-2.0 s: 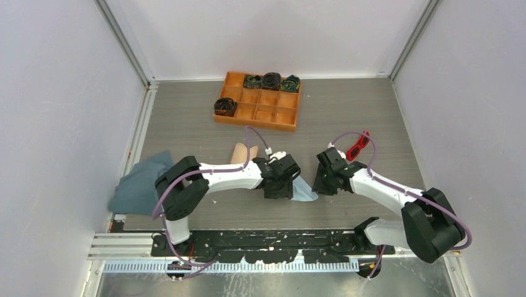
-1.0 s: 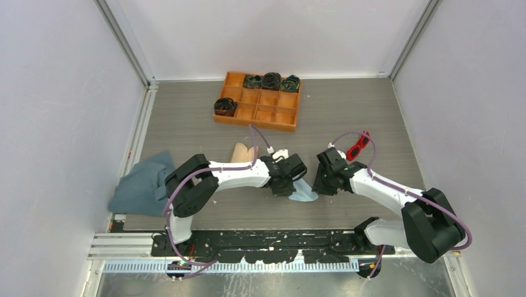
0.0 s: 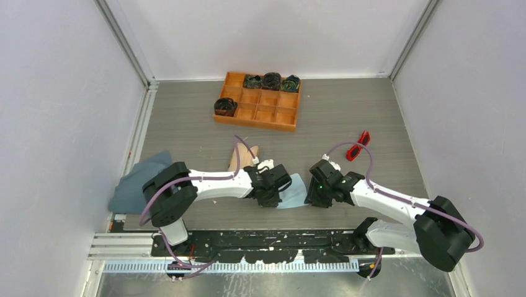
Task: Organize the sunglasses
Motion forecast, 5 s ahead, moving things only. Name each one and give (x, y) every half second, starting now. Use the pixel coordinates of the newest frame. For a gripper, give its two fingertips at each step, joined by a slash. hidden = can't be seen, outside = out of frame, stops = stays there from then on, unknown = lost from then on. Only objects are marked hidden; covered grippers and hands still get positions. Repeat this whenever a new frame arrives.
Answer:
light blue cleaning cloth: (292, 192) (291, 193) (292, 193) (295, 194) (298, 202) (294, 199) (284, 188) stops
robot's left gripper: (275, 205)/(275, 205) (274, 207)/(275, 207) (274, 206)/(274, 206) (278, 192)/(278, 192) (278, 200)/(278, 200) (272, 191)/(272, 191) (270, 174)/(270, 174) (270, 175)/(270, 175) (268, 186)/(268, 186) (267, 190)/(267, 190) (268, 191)/(268, 191)
robot's right gripper: (305, 202)/(312, 204) (303, 203)/(306, 204) (308, 205)/(309, 205) (312, 188)/(312, 188) (315, 193)/(315, 193) (310, 192)/(310, 192) (303, 175)/(303, 175) (301, 179)/(301, 179) (299, 192)/(299, 192) stops

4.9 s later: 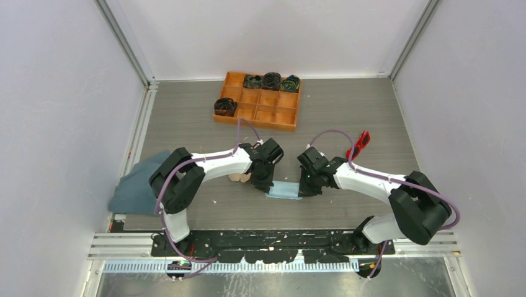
robot's left gripper: (268, 191)/(269, 191) (262, 191)/(271, 191) (265, 181)/(271, 181) (269, 191)/(270, 191) (266, 186)/(268, 186) (268, 180)/(269, 180) (268, 185)/(269, 185) (270, 180)/(271, 180) (266, 182)/(268, 182) (238, 159)/(244, 158) (226, 168)/(233, 167)
robot's right gripper: (300, 195)/(300, 195) (299, 194)/(302, 195) (302, 189)/(304, 189) (298, 193)/(299, 193) (302, 189)/(302, 189) (301, 187)/(301, 187) (296, 183)/(297, 183) (297, 179)/(297, 179) (300, 181)/(301, 181) (304, 171)/(304, 171) (305, 173)/(306, 173)

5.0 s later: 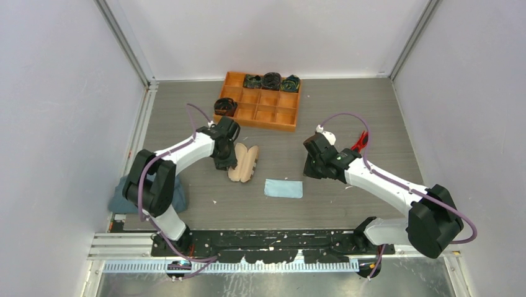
robot's left gripper: (227, 169)/(233, 167) (226, 171)/(227, 171) (253, 174)/(262, 164) (245, 162)/(255, 152) (226, 161)/(238, 155) (232, 158)/(240, 157) (234, 161)/(242, 160) (236, 149)/(244, 148) (235, 170)/(242, 168) (236, 178)/(242, 176) (236, 178)/(243, 177)

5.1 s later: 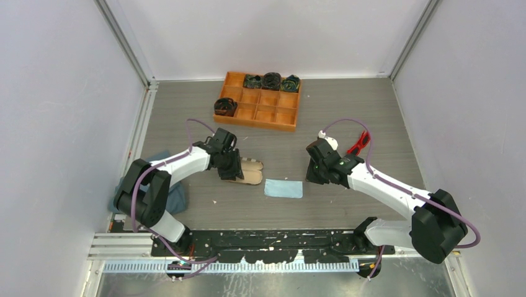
tan glasses case: (242, 171) (242, 169) (241, 166) (240, 165) (241, 166) (244, 171) (244, 171) (244, 170) (248, 161) (252, 156) (253, 155)
robot's left gripper: (236, 178)/(243, 177) (236, 178)/(243, 176) (236, 169)/(244, 167) (229, 146)/(244, 143) (218, 152)/(230, 151) (219, 170)/(231, 168) (222, 162)/(235, 160) (228, 168)/(230, 168) (233, 160)/(234, 159) (235, 161)/(239, 157) (225, 152)/(232, 146)

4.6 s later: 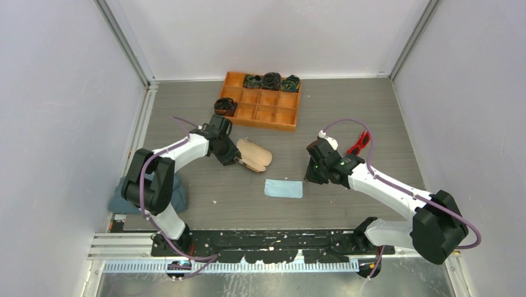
robot's left gripper: (235, 162)/(240, 157) (228, 154)/(236, 149) (252, 182)/(262, 181) (260, 187)/(269, 186) (268, 186)/(272, 185) (263, 188)/(270, 188) (267, 190)/(273, 190) stops
robot's right gripper: (305, 178)/(306, 178) (305, 178)/(308, 179) (302, 178)/(307, 180) (302, 182)/(307, 184) (302, 182)/(307, 184) (302, 182)/(307, 184) (302, 182)/(307, 184) (303, 186)/(309, 187) (300, 189)/(307, 191) (297, 188)/(302, 189) (300, 189)/(300, 189)

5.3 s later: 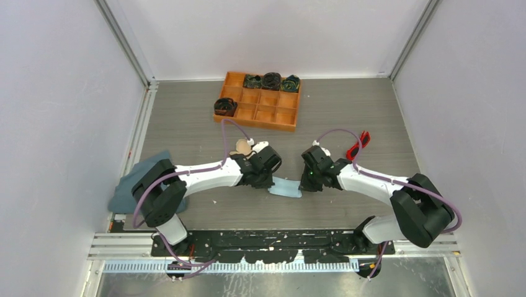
light blue cleaning cloth: (285, 187) (280, 177) (269, 164) (256, 159) (250, 165) (247, 172) (248, 169) (247, 159) (245, 156) stops
robot's left gripper: (269, 185)/(269, 185) (267, 173)/(267, 173) (253, 160)/(254, 160) (244, 151)/(244, 151) (240, 158)/(240, 158) (233, 176)/(233, 176) (234, 165)/(234, 165) (234, 151)/(235, 151) stops
robot's right gripper: (300, 188)/(300, 188) (294, 178)/(294, 178) (280, 164)/(280, 164) (267, 162)/(267, 162) (261, 167)/(261, 167) (262, 176)/(262, 176) (263, 174)/(263, 174) (261, 165)/(261, 165) (258, 157)/(258, 157) stops

